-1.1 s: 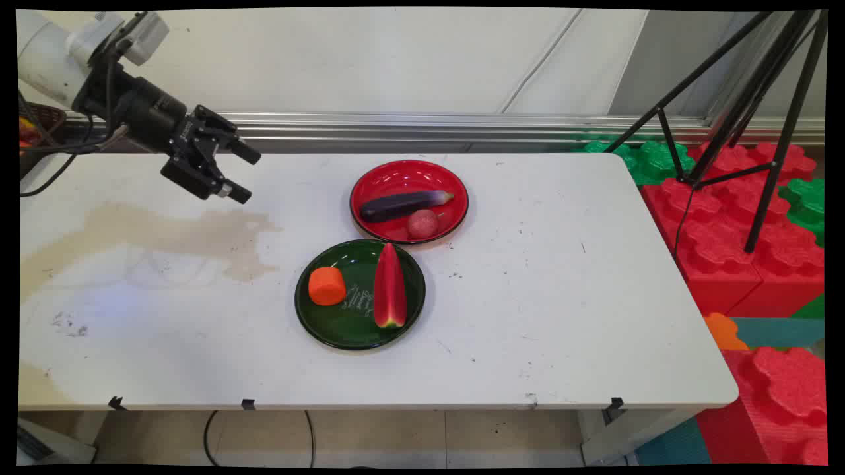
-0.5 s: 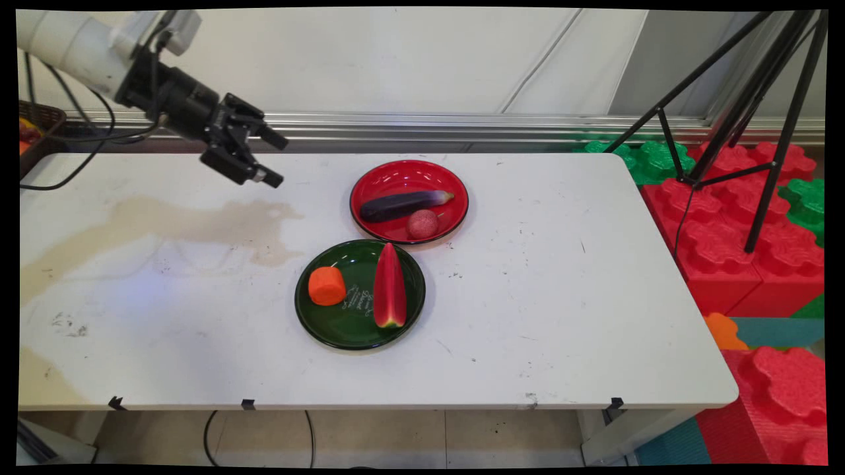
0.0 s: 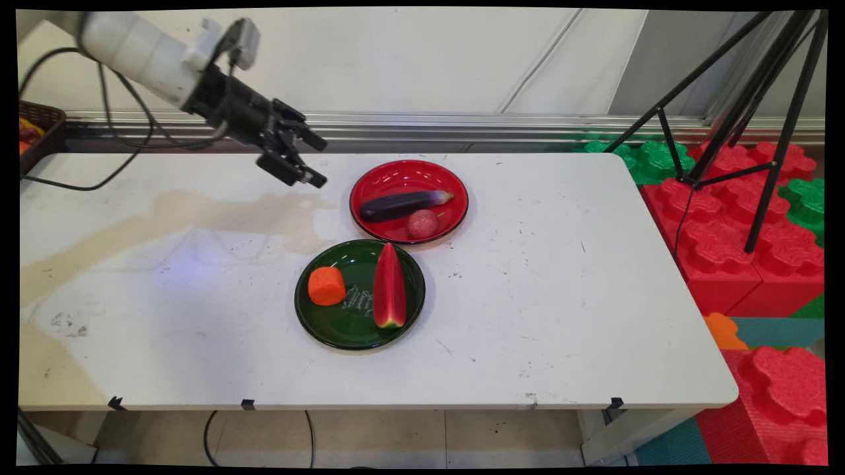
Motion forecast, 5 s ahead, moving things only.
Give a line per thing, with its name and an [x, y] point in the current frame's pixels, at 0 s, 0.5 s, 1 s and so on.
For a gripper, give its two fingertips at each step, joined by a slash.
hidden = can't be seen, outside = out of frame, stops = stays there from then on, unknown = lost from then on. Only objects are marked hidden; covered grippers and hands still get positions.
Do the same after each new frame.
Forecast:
purple eggplant: [403, 205] [403, 205] [403, 205] [403, 205] [403, 205] [403, 204] [401, 198] [384, 185] [367, 172] [344, 167] [305, 177]
black two-finger gripper: [323, 182]/[325, 146] [351, 198]/[351, 163] [367, 212]/[367, 177] [374, 216]/[379, 184] [384, 218]/[387, 188] [388, 211]/[390, 192] [387, 205]/[388, 188] [369, 192]/[371, 176] [351, 179]/[354, 163] [326, 174]/[329, 157] [287, 183]/[291, 166]

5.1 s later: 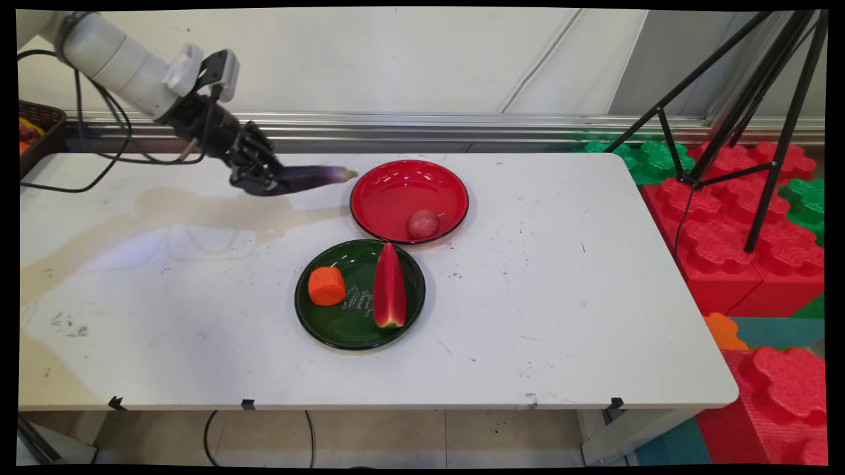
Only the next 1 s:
purple eggplant: [294, 179] [272, 204] [264, 215]
black two-finger gripper: [276, 186]/[281, 169] [252, 211]/[260, 194] [244, 221]/[253, 203]

